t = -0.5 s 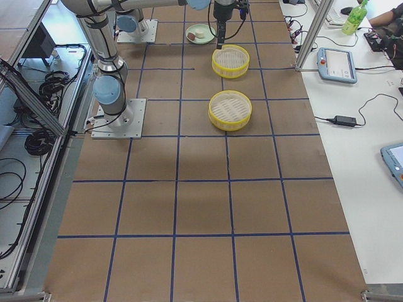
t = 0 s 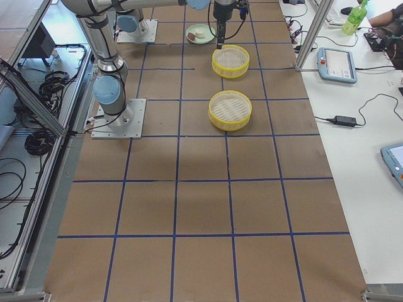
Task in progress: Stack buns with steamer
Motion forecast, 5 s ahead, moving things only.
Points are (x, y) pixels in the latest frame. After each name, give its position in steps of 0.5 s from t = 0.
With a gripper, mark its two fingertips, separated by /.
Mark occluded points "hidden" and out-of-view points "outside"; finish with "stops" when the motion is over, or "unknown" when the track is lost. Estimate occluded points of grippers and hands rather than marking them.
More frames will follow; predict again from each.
white bun: (200, 33) (200, 33) (200, 33) (200, 33) (200, 33) (200, 33) hidden hidden (227, 45) hidden hidden
left gripper: outside outside (200, 21)/(200, 18) (199, 28)/(199, 24) (199, 35)/(199, 31) (200, 36)/(200, 31) outside outside (228, 45)/(227, 41) (228, 44)/(226, 40) (229, 42)/(225, 37)
right gripper: (219, 49)/(220, 46) (219, 49)/(221, 46) (220, 49)/(221, 45) (224, 47)/(225, 44) (229, 47)/(230, 44) (232, 55)/(232, 51) (236, 75)/(236, 70) (234, 97)/(234, 92) (232, 119)/(233, 114) (232, 128)/(234, 124) (236, 126)/(236, 123)

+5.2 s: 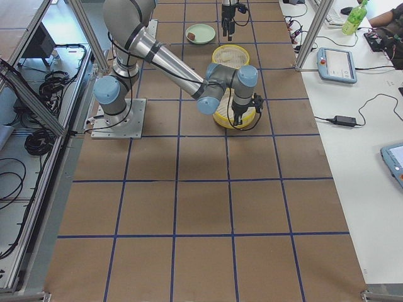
brown bun: (191, 36) hidden hidden hidden hidden hidden hidden hidden (230, 49) (237, 55) (237, 55)
yellow steamer basket: (234, 109) (238, 82) (241, 58) (237, 55) (234, 53) stops
left gripper: (230, 41)/(225, 36) outside outside outside outside outside outside outside (232, 49)/(229, 44) outside outside
right gripper: (237, 125)/(237, 123) (238, 97)/(238, 94) (238, 70)/(239, 68) (233, 67)/(234, 65) (228, 65)/(229, 62) (227, 66)/(228, 63) (226, 67)/(228, 64) (229, 67)/(230, 63) (231, 65)/(233, 61) (220, 52)/(222, 48) (220, 49)/(222, 46)

